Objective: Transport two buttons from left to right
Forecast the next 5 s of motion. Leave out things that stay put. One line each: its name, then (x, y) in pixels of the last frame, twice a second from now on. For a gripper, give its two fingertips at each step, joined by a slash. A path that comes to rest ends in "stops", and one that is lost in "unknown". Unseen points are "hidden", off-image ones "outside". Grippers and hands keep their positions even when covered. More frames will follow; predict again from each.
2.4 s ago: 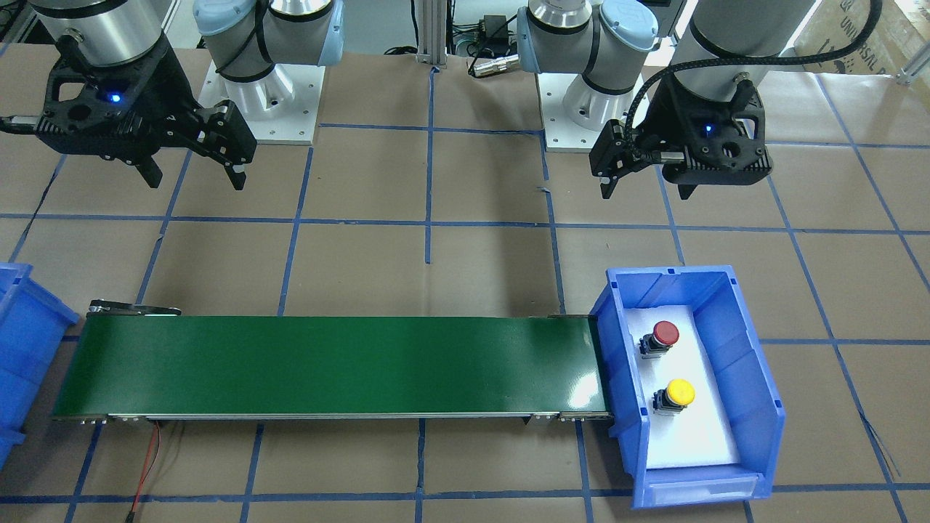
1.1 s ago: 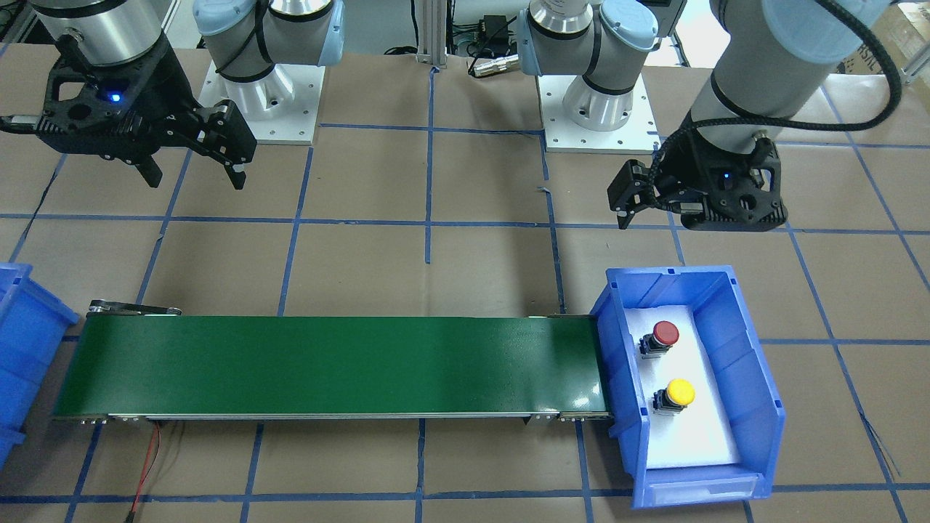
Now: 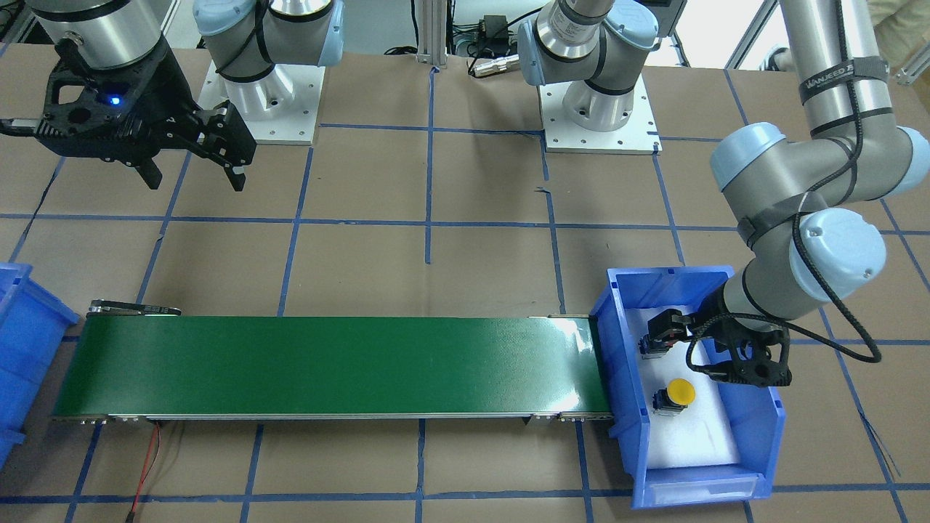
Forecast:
red push button: (660, 338) (660, 338) (660, 338) (660, 338) (661, 338) (670, 336) (679, 334) (638, 345) (590, 358) (546, 369) (537, 367)
robot's left gripper: (713, 347)/(657, 343) (690, 349)/(639, 345) (680, 346)/(638, 344) (683, 347)/(642, 344) (676, 346)/(639, 344) (671, 343)/(650, 342) (689, 337)/(667, 336) (668, 336)/(644, 335) (587, 353)/(563, 353) (554, 371)/(531, 371) (547, 370)/(523, 370)

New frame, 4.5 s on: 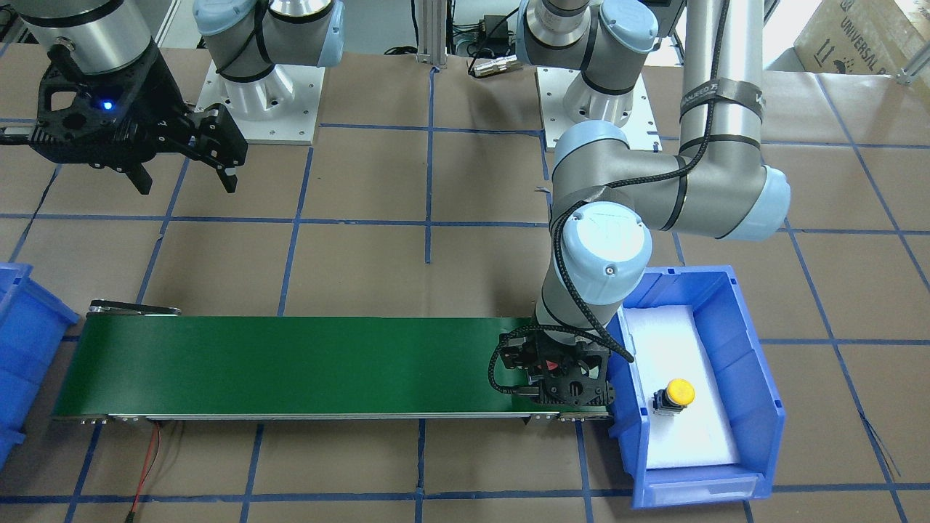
red push button: (546, 369) (538, 367) (530, 366) (521, 364) (510, 364) (500, 363) (490, 363) (480, 363) (470, 363) (460, 363) (451, 363)
yellow push button: (674, 395) (674, 395) (674, 395) (674, 395) (674, 395) (674, 395) (674, 395) (674, 395) (674, 395) (690, 381) (703, 370)
robot's left gripper: (555, 371)/(532, 371) (547, 370)/(524, 370) (560, 369)/(513, 368) (623, 354)/(558, 358) (721, 381)/(658, 386) (731, 402)/(672, 409) (712, 399)/(660, 408) (698, 396)/(657, 405) (685, 394)/(665, 399) (699, 388)/(678, 393) (703, 355)/(679, 359)
robot's right gripper: (231, 189)/(152, 190) (234, 186)/(155, 188) (235, 185)/(156, 187) (234, 186)/(154, 188) (230, 189)/(150, 191) (231, 189)/(152, 191) (230, 189)/(151, 191) (225, 189)/(145, 191) (199, 170)/(119, 171) (187, 164)/(105, 175) (176, 179)/(100, 209)

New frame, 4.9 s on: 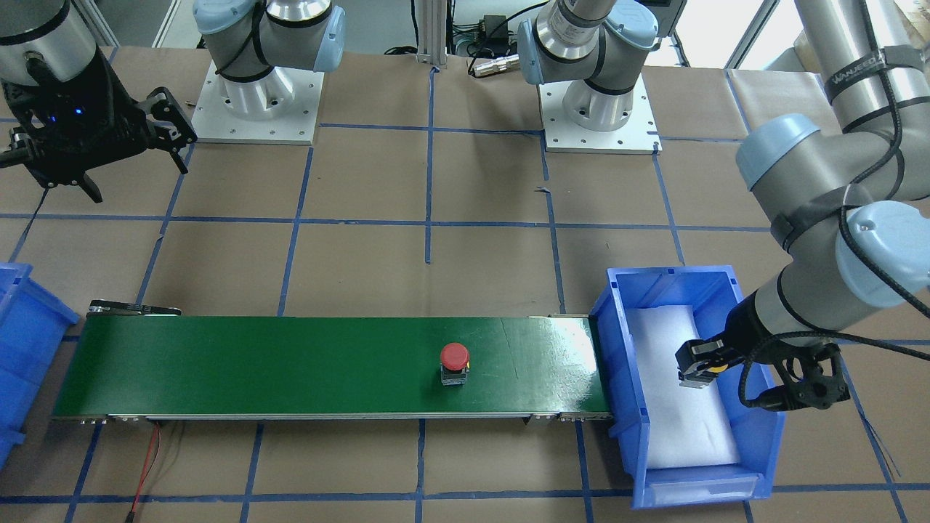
red push button: (453, 363) (444, 363) (435, 363) (426, 363) (418, 363) (409, 363) (399, 363) (390, 363) (381, 363) (372, 363) (363, 363)
yellow push button: (703, 370) hidden hidden hidden hidden hidden hidden (498, 360) (491, 360) (482, 360) (474, 360)
robot's left gripper: (711, 366)/(688, 369) (645, 332)/(619, 333) (551, 346)/(526, 348) (530, 356)/(507, 357) (540, 361)/(515, 363) (553, 360)/(500, 366) (584, 346)/(520, 353) (675, 283)/(607, 288) (714, 235)/(646, 242) (697, 228)/(630, 233) (684, 230)/(617, 234)
robot's right gripper: (181, 172)/(102, 198) (165, 199)/(102, 243) (126, 253)/(79, 308) (135, 295)/(92, 350) (148, 311)/(109, 366) (144, 317)/(108, 374) (143, 317)/(109, 374) stops

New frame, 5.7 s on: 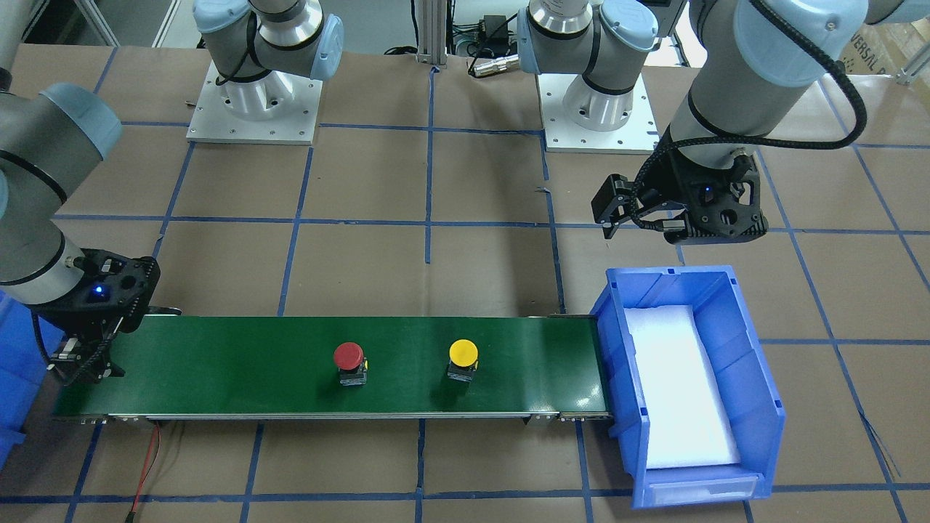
red push button: (350, 363) (342, 363) (334, 363) (323, 363) (313, 363) (304, 363) (295, 363) (285, 363) (275, 363) (265, 363) (256, 363)
yellow push button: (462, 360) (454, 360) (446, 360) (436, 360) (427, 360) (418, 360) (409, 360) (400, 360) (390, 360) (380, 360) (371, 360)
robot's right gripper: (142, 315)/(117, 373) (144, 314)/(120, 372) (145, 314)/(121, 372) (148, 318)/(124, 376) (153, 334)/(131, 394) (155, 336)/(134, 395) (157, 336)/(137, 395) stops

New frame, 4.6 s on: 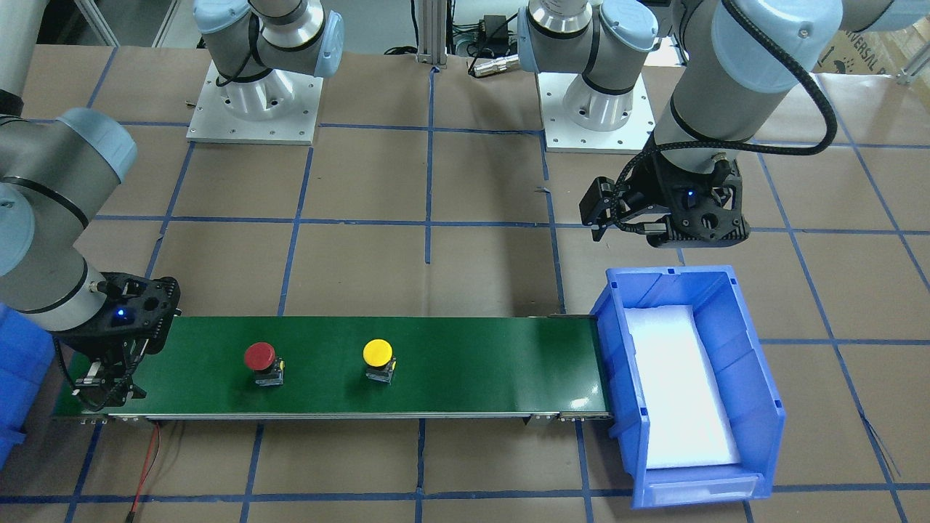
red push button: (263, 363) (254, 363) (245, 363) (235, 363) (225, 363) (215, 363) (206, 363) (196, 364) (185, 364) (175, 365) (165, 365)
yellow push button: (378, 360) (370, 360) (361, 360) (352, 360) (342, 360) (332, 360) (322, 360) (312, 360) (303, 360) (293, 360) (283, 360)

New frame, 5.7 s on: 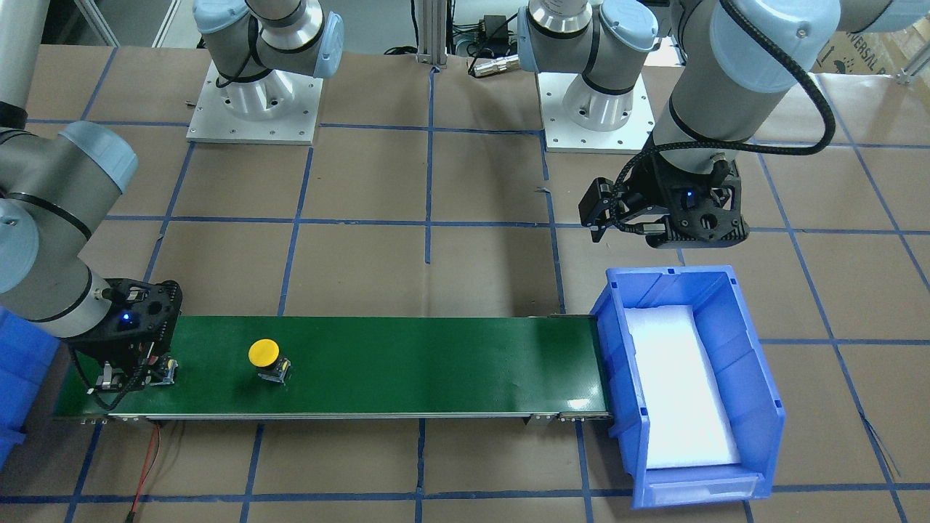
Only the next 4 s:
red push button: (151, 365) (114, 363) hidden hidden hidden hidden hidden hidden hidden
yellow push button: (269, 360) (258, 360) (249, 360) (239, 360) (229, 360) (218, 360) (207, 360) (196, 360) (185, 360)
robot's right gripper: (164, 348)/(155, 382) (128, 356)/(121, 379) outside outside outside outside outside outside outside

